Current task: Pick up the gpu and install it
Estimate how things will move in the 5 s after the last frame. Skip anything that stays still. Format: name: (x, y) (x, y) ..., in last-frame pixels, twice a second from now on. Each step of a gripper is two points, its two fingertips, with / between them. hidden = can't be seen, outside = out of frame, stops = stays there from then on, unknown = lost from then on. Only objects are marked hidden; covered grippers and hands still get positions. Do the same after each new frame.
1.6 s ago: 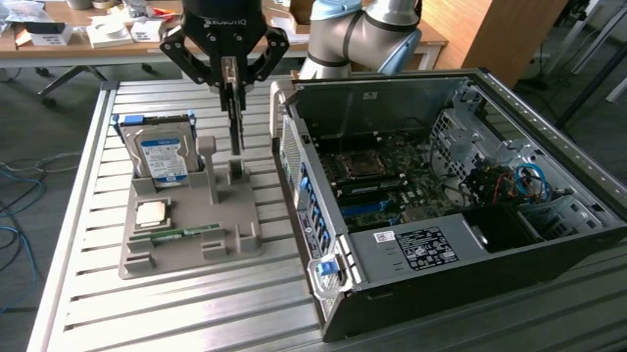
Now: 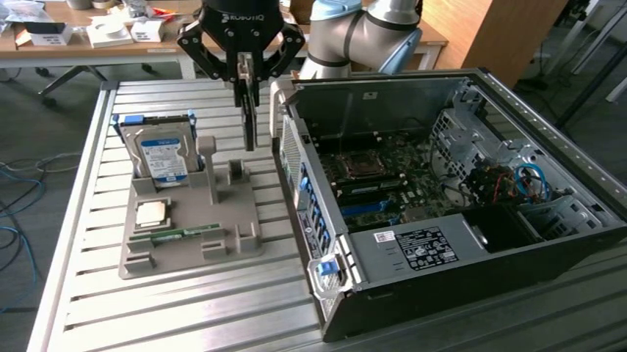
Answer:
graphics card with black fan: (248, 105) (254, 103) (261, 101) (269, 99) (277, 97) (282, 96) (285, 95) (293, 95) (302, 95) (314, 94) (327, 93)
gripper: (253, 100)/(239, 101) (257, 100)/(244, 100) (264, 98)/(251, 99) (271, 96)/(258, 96) (279, 93)/(266, 93) (286, 91)/(273, 91) (287, 91)/(275, 91) (290, 91)/(278, 91) (301, 90)/(289, 90) (313, 89)/(301, 89) (326, 88)/(314, 88)

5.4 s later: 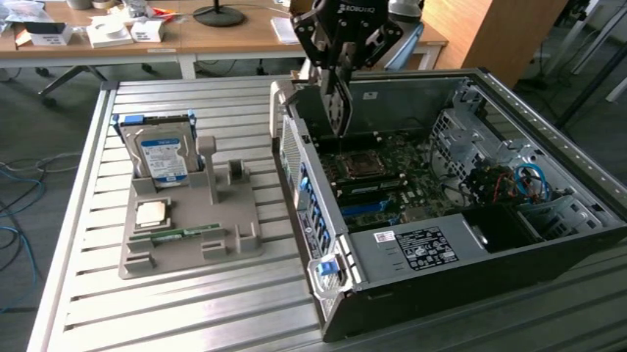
graphics card with black fan: (337, 92) (352, 91) (367, 89) (382, 87) (393, 86) (404, 84) (415, 83) (423, 82) (428, 81) stops
gripper: (338, 87)/(326, 87) (353, 86)/(342, 86) (367, 85)/(356, 85) (382, 84)/(371, 84) (394, 83)/(383, 83) (407, 82)/(396, 82) (419, 81)/(409, 81) (428, 81)/(418, 81) (435, 80)/(425, 80) stops

